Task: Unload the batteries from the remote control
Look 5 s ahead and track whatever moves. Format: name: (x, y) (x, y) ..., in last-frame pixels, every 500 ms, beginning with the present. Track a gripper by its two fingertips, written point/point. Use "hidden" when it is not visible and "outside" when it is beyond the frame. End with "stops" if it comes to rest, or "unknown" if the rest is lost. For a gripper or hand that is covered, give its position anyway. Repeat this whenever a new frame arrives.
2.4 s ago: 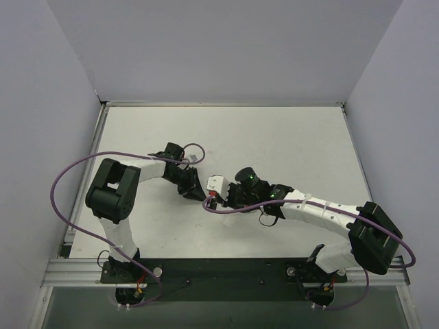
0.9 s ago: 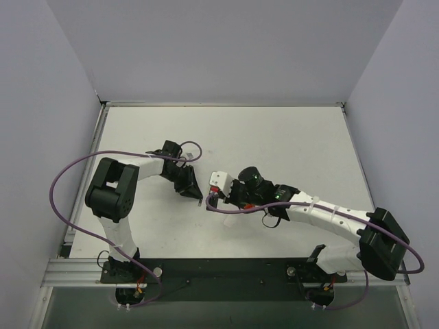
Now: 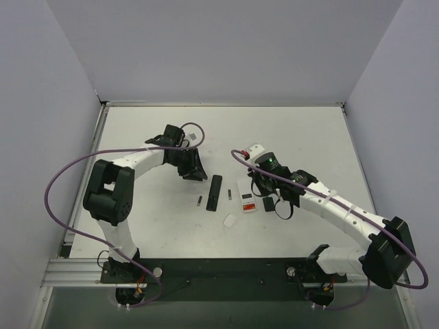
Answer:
black battery: (230, 195) (230, 195) (230, 195) (225, 196) (221, 197) stops
red-orange battery: (249, 208) (249, 208) (249, 208) (252, 204) (255, 201) stops
thin screwdriver: hidden hidden hidden hidden (252, 187) (264, 184) hidden hidden hidden hidden hidden
robot's left gripper: (202, 180)/(208, 178) (222, 181)/(228, 179) (228, 183)/(234, 181) (219, 182)/(225, 180) (221, 182)/(227, 180) (231, 187)/(237, 185) (231, 190)/(237, 189) stops
robot's right gripper: (260, 184)/(261, 183) (262, 191)/(263, 190) (258, 187)/(259, 187) (248, 185)/(249, 184) (250, 187)/(251, 187) (262, 184)/(263, 183) (261, 191)/(262, 190) (260, 193)/(260, 193) stops

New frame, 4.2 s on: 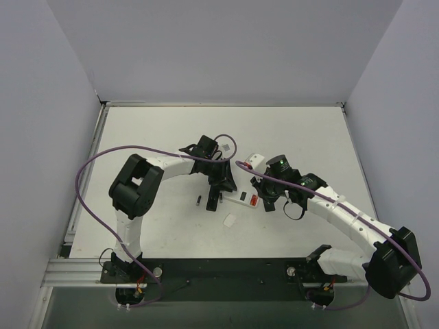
red-orange battery: (256, 201) (256, 201) (256, 201) (256, 201) (253, 202) (249, 203) (247, 204) stops
red-orange battery: (253, 199) (253, 199) (253, 199) (253, 200) (252, 201) (248, 201) (246, 202) stops
robot's left gripper: (232, 190)/(237, 189) (232, 191)/(237, 189) (232, 191)/(238, 189) (233, 192)/(238, 190) (236, 188)/(242, 186) (237, 184)/(243, 182) (236, 188)/(242, 186) stops
robot's right gripper: (260, 194)/(261, 193) (261, 195)/(262, 195) (261, 196)/(261, 195) (258, 196)/(259, 195) (257, 198)/(258, 197) (252, 200)/(253, 199) (250, 202)/(251, 201) (251, 205)/(252, 205) (251, 208)/(252, 207) (252, 213)/(253, 212) (253, 215)/(254, 215)

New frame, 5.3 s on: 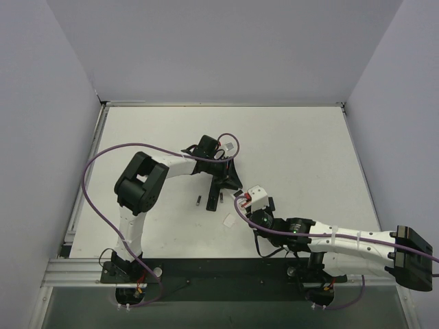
red-orange battery: (246, 204) (246, 204) (246, 204) (246, 204) (246, 204) (246, 204) (246, 204) (246, 204) (255, 200) (262, 196) (262, 196)
thin screwdriver: hidden hidden hidden hidden (254, 203) (253, 202) (253, 201) (253, 200) (253, 198) (251, 196) (248, 194)
robot's right gripper: (252, 218)/(253, 218) (255, 215)/(256, 214) (262, 206)/(263, 206) (256, 205)/(257, 205) (254, 206)/(255, 206) (254, 206)/(255, 205) (253, 203)/(254, 203) (254, 204)/(255, 204) (253, 202)/(254, 201) (252, 201)/(253, 200) (250, 199)/(251, 198)

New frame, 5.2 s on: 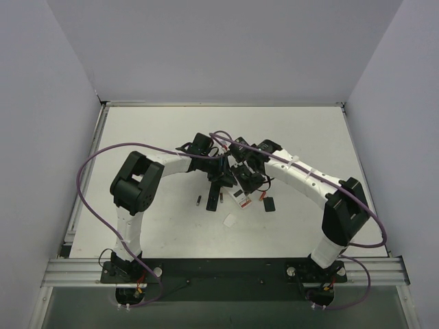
robot's right gripper: (247, 193)/(248, 193) (241, 187)/(242, 187) (246, 190)/(247, 190) (247, 195)/(248, 194) (255, 211)/(256, 210) (257, 215)/(258, 215) (259, 218)/(260, 217) (259, 216)/(260, 215) (261, 208)/(262, 208) (259, 202)/(260, 201) (257, 196)/(258, 195)

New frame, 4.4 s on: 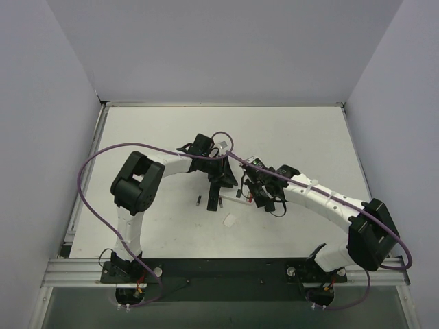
white remote control: (237, 195) (237, 195) (237, 195) (237, 195) (238, 194) (239, 193) (241, 193) (241, 194) (241, 194) (245, 196) (247, 197)
red-orange battery: (250, 198) (250, 198) (250, 198) (250, 198) (250, 190) (246, 182) (242, 181) (240, 181) (240, 181) (239, 184) (237, 187)
thin screwdriver: hidden hidden (252, 210) (255, 209) (258, 203) (258, 196) (258, 188) (259, 184) (259, 185) (257, 186) hidden
robot's left gripper: (232, 187)/(238, 184) (233, 187)/(239, 184) (236, 176)/(242, 174) (230, 182)/(237, 180) (229, 185)/(235, 184) (230, 190)/(236, 188) (235, 192)/(241, 190) (236, 165)/(241, 163) (237, 175)/(238, 175) (235, 181)/(235, 180) (233, 183)/(234, 182)
robot's right gripper: (259, 203)/(260, 203) (257, 196)/(258, 195) (255, 213)/(256, 213) (258, 215)/(259, 215) (260, 207)/(261, 207) (260, 199)/(261, 199) (261, 192)/(261, 192) (261, 187)/(262, 187) (262, 192)/(263, 191) (259, 192)/(260, 191) (255, 196)/(256, 196)

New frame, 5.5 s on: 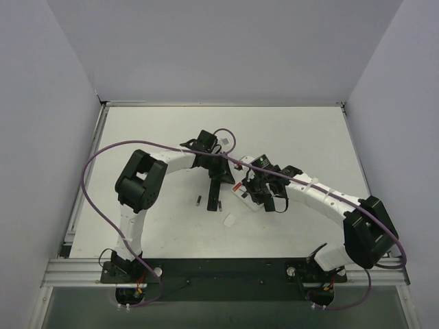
red-orange battery: (237, 187) (237, 187) (237, 187) (237, 187) hidden hidden hidden (235, 187) (234, 187) (228, 185) (224, 183)
robot's left gripper: (233, 182)/(235, 182) (234, 183)/(236, 182) (234, 183)/(236, 182) (234, 183)/(235, 182) (234, 183)/(235, 182) (234, 183)/(235, 182) (231, 179)/(233, 178) (230, 179)/(233, 178) (228, 175)/(231, 174) stops

